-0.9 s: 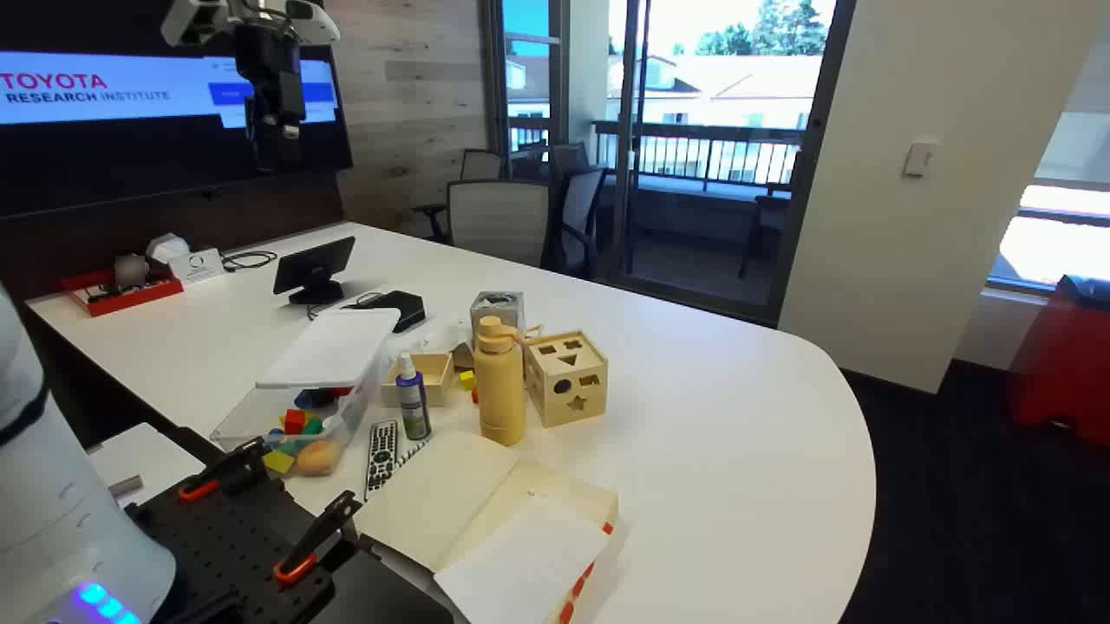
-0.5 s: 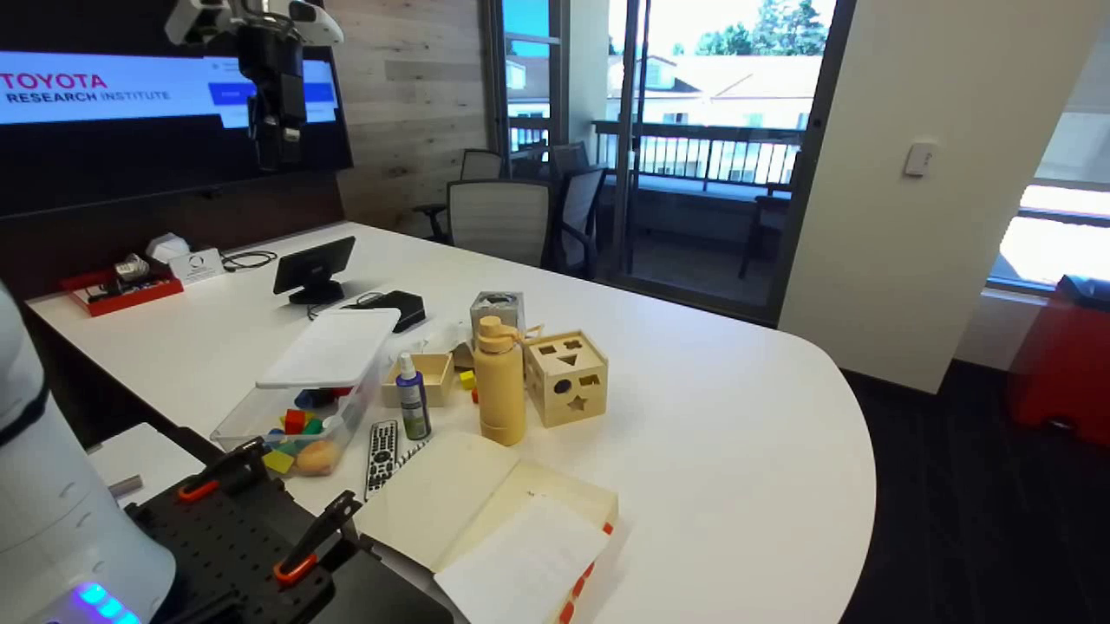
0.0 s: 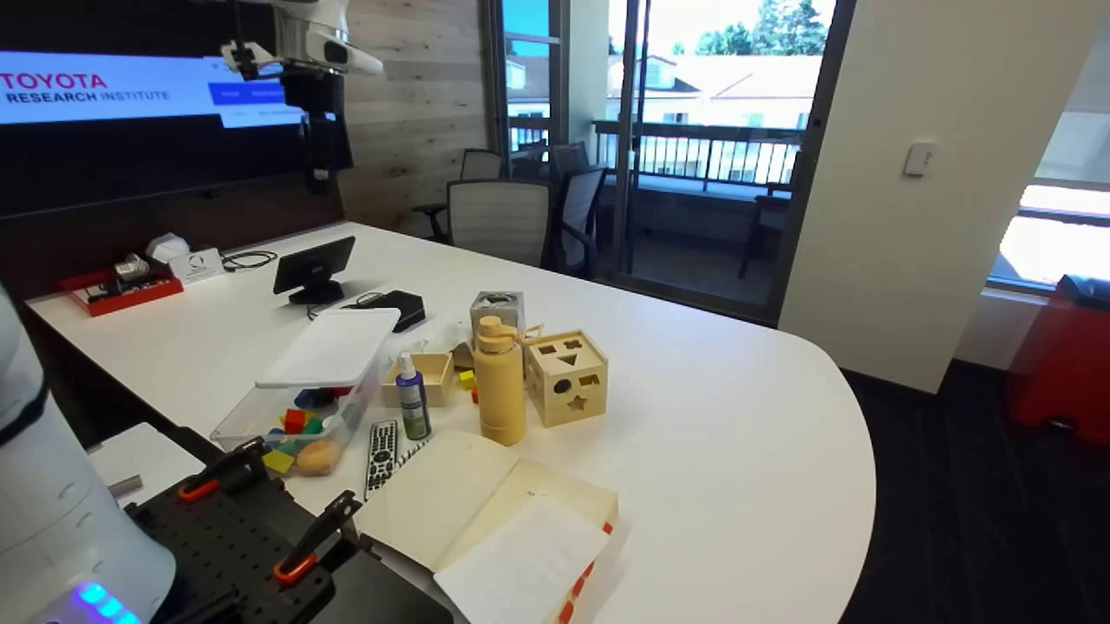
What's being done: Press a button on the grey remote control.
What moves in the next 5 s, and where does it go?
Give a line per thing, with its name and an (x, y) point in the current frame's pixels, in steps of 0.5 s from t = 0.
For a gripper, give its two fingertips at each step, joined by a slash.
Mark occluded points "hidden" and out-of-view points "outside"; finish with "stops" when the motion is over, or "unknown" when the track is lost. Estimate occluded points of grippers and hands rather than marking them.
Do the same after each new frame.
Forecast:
gripper: (322, 196)/(315, 187) (349, 261)/(352, 240) (349, 322)/(362, 296) (359, 365)/(368, 350) (366, 390)/(366, 390) (366, 415)/(367, 414) (372, 437)/(372, 437) (374, 451)/(374, 451) (380, 453)/(380, 453) stops

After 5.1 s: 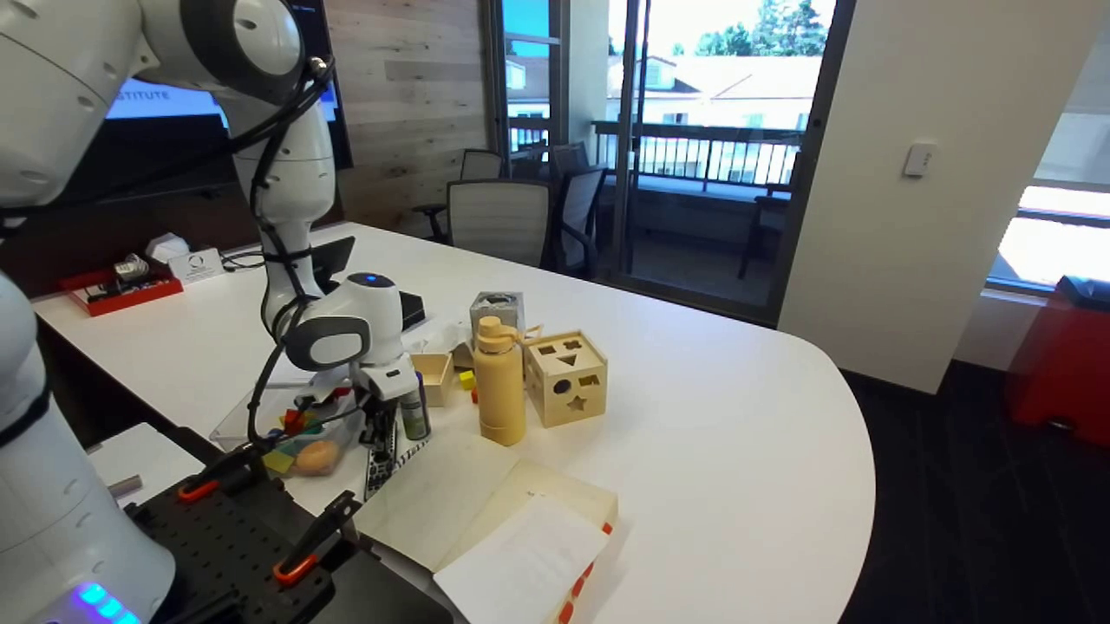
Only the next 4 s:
gripper: (384, 456)/(384, 455) (384, 456)/(385, 456) (384, 456)/(384, 455) (377, 456)/(377, 455) (373, 446)/(373, 446) (374, 422)/(374, 422) (370, 377)/(370, 376) (355, 304)/(355, 303) (338, 239)/(347, 231)

